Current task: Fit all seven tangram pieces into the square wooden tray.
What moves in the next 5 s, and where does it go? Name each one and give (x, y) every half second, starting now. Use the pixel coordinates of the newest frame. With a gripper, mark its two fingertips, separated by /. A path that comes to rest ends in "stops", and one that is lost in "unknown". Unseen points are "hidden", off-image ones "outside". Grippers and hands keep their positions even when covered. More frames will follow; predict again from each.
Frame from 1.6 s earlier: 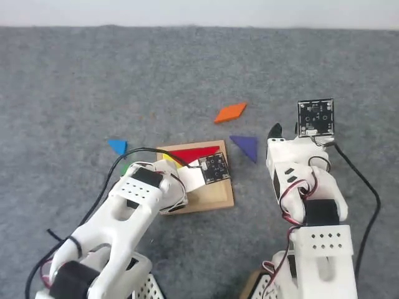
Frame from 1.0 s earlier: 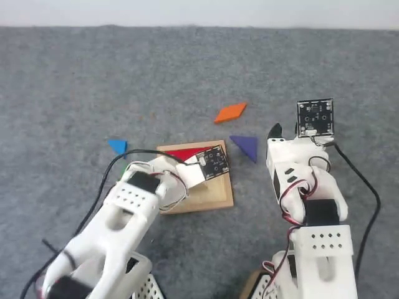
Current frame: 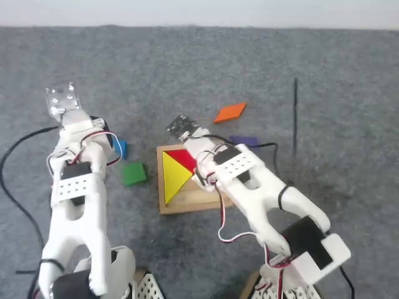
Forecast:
small tan triangle: (193, 185) (182, 195) (174, 203) stops
left gripper: (94, 133)/(101, 129) (91, 134)/(99, 129) (89, 135)/(97, 130) (108, 130)/(118, 126) (118, 149)/(141, 147) (120, 164)/(146, 164) stops
right gripper: (201, 183)/(206, 178) (189, 194)/(194, 189) (184, 198)/(188, 193) (218, 176)/(224, 171) (224, 168)/(231, 163) (236, 154)/(253, 145) (234, 154)/(254, 143) (234, 156)/(254, 143) (236, 158)/(252, 146) (236, 158)/(252, 146) (239, 155)/(254, 144)

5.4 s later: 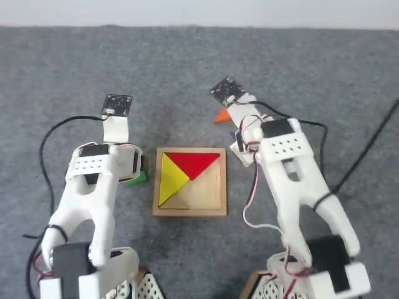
purple triangle: (246, 143) (231, 157) (215, 170) hidden (209, 189) (209, 189) (209, 190) (208, 191) (209, 192) (210, 193) (213, 195)
right gripper: (238, 149)/(254, 139) (223, 162)/(239, 155) (208, 174)/(225, 172) (199, 185)/(215, 184) (209, 188)/(224, 181) (216, 191)/(226, 179) (213, 195)/(220, 185) (211, 197)/(217, 189) (207, 192)/(213, 185) (202, 195)/(208, 189) (206, 187)/(212, 183)

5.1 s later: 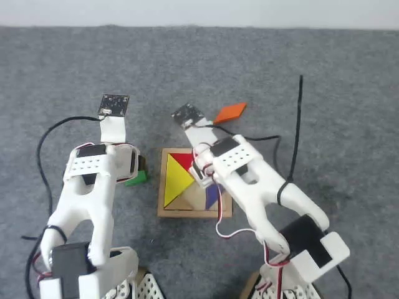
left gripper: (118, 164)/(145, 164) (118, 164)/(145, 164) (118, 164)/(145, 164) (118, 164)/(145, 164) (108, 163)/(136, 162) (106, 158)/(133, 155) (107, 156)/(134, 150) (112, 168)/(139, 161) (122, 178)/(150, 173) stops
right gripper: (208, 185)/(213, 181) (213, 184)/(218, 181) (213, 186)/(218, 183) (213, 181)/(218, 177) (221, 184)/(227, 179) stops

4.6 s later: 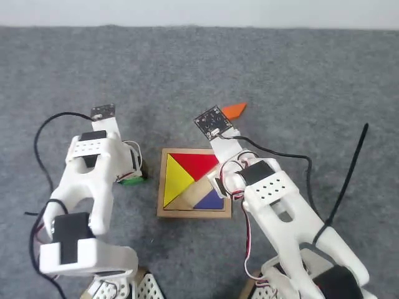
green square: (132, 174) (132, 173) (132, 172) (130, 173) (128, 175) hidden hidden hidden hidden (196, 194) (195, 195)
left gripper: (120, 180)/(147, 174) (120, 179)/(147, 173) (121, 178)/(147, 172) (119, 178)/(145, 173) (130, 176)/(157, 174) (163, 177)/(187, 185) (180, 186)/(200, 203) (181, 186)/(203, 204) (162, 176)/(188, 189) (114, 151)/(148, 149) (104, 152)/(135, 142)
right gripper: (223, 185)/(229, 180) (223, 185)/(229, 180) (223, 185)/(229, 180) (226, 182)/(232, 177) (244, 172)/(251, 169) (269, 162)/(277, 160) (274, 158)/(282, 158) (274, 158)/(282, 158) (257, 168)/(264, 166) (214, 192)/(220, 188) (199, 199)/(204, 194)

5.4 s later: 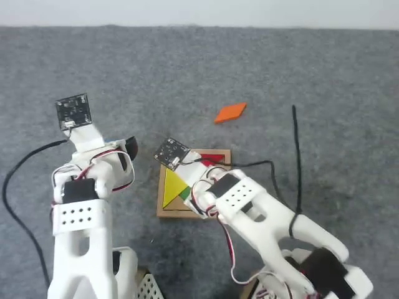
small blue triangle: hidden hidden (119, 147) (119, 147) (119, 147) (119, 147) (119, 147) (125, 163) (125, 166) (137, 174) (143, 177)
left gripper: (104, 152)/(135, 142) (101, 148)/(131, 138) (108, 154)/(137, 149) (97, 146)/(114, 143) (87, 138)/(92, 136) (107, 133)/(113, 133) (109, 138)/(115, 138) (120, 153)/(126, 154) (113, 158)/(118, 159) (123, 176)/(129, 177) (130, 185)/(135, 187)
right gripper: (198, 202)/(203, 197) (215, 191)/(221, 186) (219, 188)/(225, 183) stops

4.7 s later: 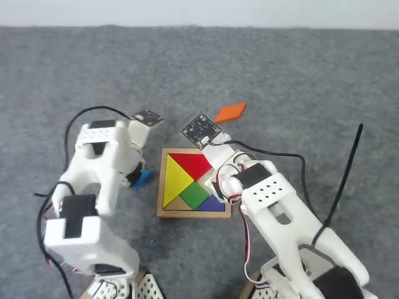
small blue triangle: (142, 177) (143, 177) (143, 178) (143, 178) (143, 179) (143, 179) (141, 179) (142, 178) (169, 181) (192, 187) (197, 188)
left gripper: (127, 183)/(133, 184) (130, 184)/(137, 187) (130, 176)/(145, 182) (131, 170)/(153, 179) (133, 173)/(156, 183) (134, 173)/(154, 183) (133, 175)/(151, 182) (133, 174)/(151, 179) (161, 176)/(179, 181) (184, 182)/(202, 185) (188, 183)/(207, 187)
right gripper: (219, 188)/(225, 183) (219, 188)/(225, 183) (219, 188)/(225, 183) (219, 188)/(225, 183) (219, 188)/(225, 183) (219, 188)/(225, 183) (219, 188)/(225, 183) (226, 183)/(232, 179) (265, 165)/(272, 163) (279, 159)/(287, 158) (278, 159)/(286, 158)

